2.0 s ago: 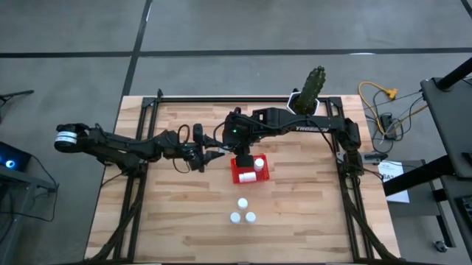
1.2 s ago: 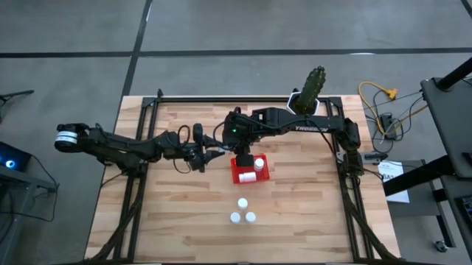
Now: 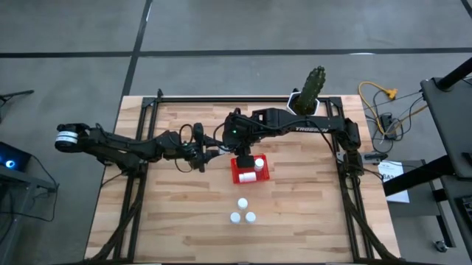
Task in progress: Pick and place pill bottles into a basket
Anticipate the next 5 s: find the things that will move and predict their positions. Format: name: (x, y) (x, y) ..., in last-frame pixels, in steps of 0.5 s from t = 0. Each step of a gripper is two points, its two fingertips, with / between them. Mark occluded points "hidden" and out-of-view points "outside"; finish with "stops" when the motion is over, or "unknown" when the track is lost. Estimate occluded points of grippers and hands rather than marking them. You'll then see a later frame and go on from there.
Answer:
white pill bottle: (228, 148) (227, 147) (227, 145) (227, 144) (231, 142) (244, 144) (247, 145) stops
robot's left gripper: (225, 144)/(225, 150) (224, 142)/(224, 149) (224, 141)/(224, 147) (223, 141)/(224, 147) (228, 137)/(227, 144) (242, 139)/(240, 146) stops
robot's right gripper: (231, 150)/(231, 145) (230, 151)/(229, 142) (231, 153)/(229, 140) (236, 133)/(236, 120) (254, 80)/(260, 67) (272, 61)/(279, 48) (272, 56)/(275, 49) (273, 67)/(273, 67) (285, 106)/(285, 106) (292, 112)/(292, 112) (297, 118)/(297, 118)

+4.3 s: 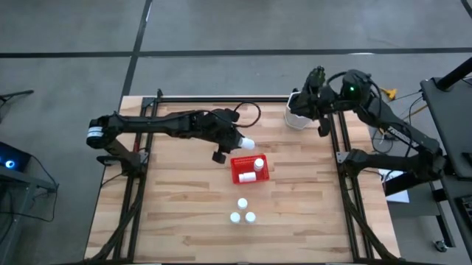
white pill bottle: (246, 144) (246, 146) (246, 148) (244, 154) (247, 157) (244, 160) (245, 162) (247, 164) stops
robot's left gripper: (243, 138)/(241, 145) (244, 140)/(241, 148) (244, 143)/(241, 150) (243, 148)/(240, 155) (247, 150)/(243, 157) (245, 155)/(242, 161) (246, 157)/(243, 162) (248, 159)/(245, 165) stops
robot's right gripper: (290, 112)/(290, 112) (295, 112)/(295, 112) (299, 118)/(299, 118) (300, 119)/(300, 119) (299, 121)/(299, 121) stops

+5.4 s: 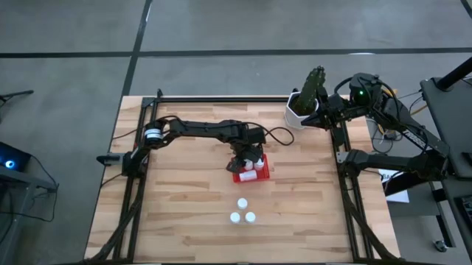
robot's left gripper: (249, 159)/(246, 165) (250, 158)/(246, 165) (249, 156)/(245, 164) (251, 142)/(247, 152) (246, 141)/(243, 151) (241, 149)/(239, 158) (241, 152)/(238, 162) (241, 155)/(238, 165) (232, 154)/(229, 164) (223, 148)/(222, 158) (224, 147)/(223, 157)
robot's right gripper: (301, 124)/(301, 124) (301, 124)/(301, 124) (301, 124)/(301, 124) (301, 124)/(301, 124) (297, 128)/(297, 128) (296, 124)/(296, 124) (295, 120)/(295, 120) (292, 121)/(292, 121) (288, 121)/(288, 121) (282, 115)/(282, 115) (265, 127)/(265, 127)

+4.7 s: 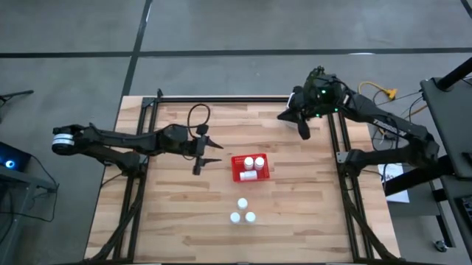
robot's left gripper: (224, 149)/(222, 159) (220, 146)/(219, 157) (206, 141)/(206, 152) (208, 142)/(208, 153) stops
robot's right gripper: (277, 118)/(277, 118) (264, 128)/(264, 128) (269, 139)/(269, 139) (269, 138)/(269, 138) (269, 138)/(267, 131) (269, 139)/(265, 127) (269, 141)/(265, 127) (266, 148)/(264, 135) (256, 156)/(253, 142) (251, 159)/(249, 146) (255, 162)/(253, 149)

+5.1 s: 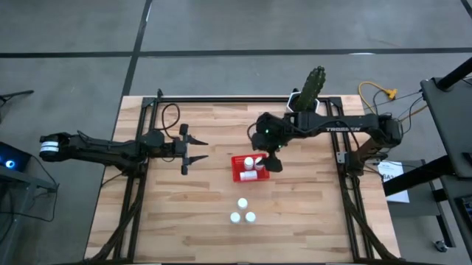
robot's right gripper: (256, 164)/(253, 151) (257, 170)/(255, 157) (255, 174)/(253, 161) (254, 178)/(251, 166) (251, 179)/(248, 167) (249, 180)/(247, 168) (249, 182)/(247, 170) (248, 182)/(245, 171) (249, 184)/(246, 173) (249, 185)/(247, 176) (249, 184)/(247, 177)

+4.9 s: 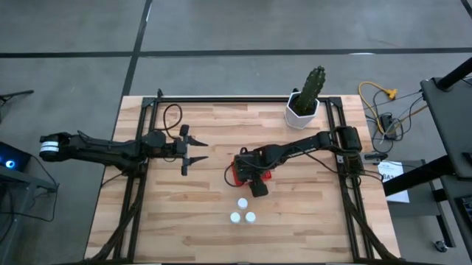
robot's right gripper: (249, 185)/(247, 177) (248, 183)/(247, 175) (248, 181)/(246, 174) (248, 185)/(245, 173) (246, 183)/(244, 173) (248, 183)/(246, 173) (247, 182)/(245, 172) (249, 175)/(247, 167) (249, 175)/(247, 166) (252, 178)/(250, 170) (251, 180)/(249, 171)

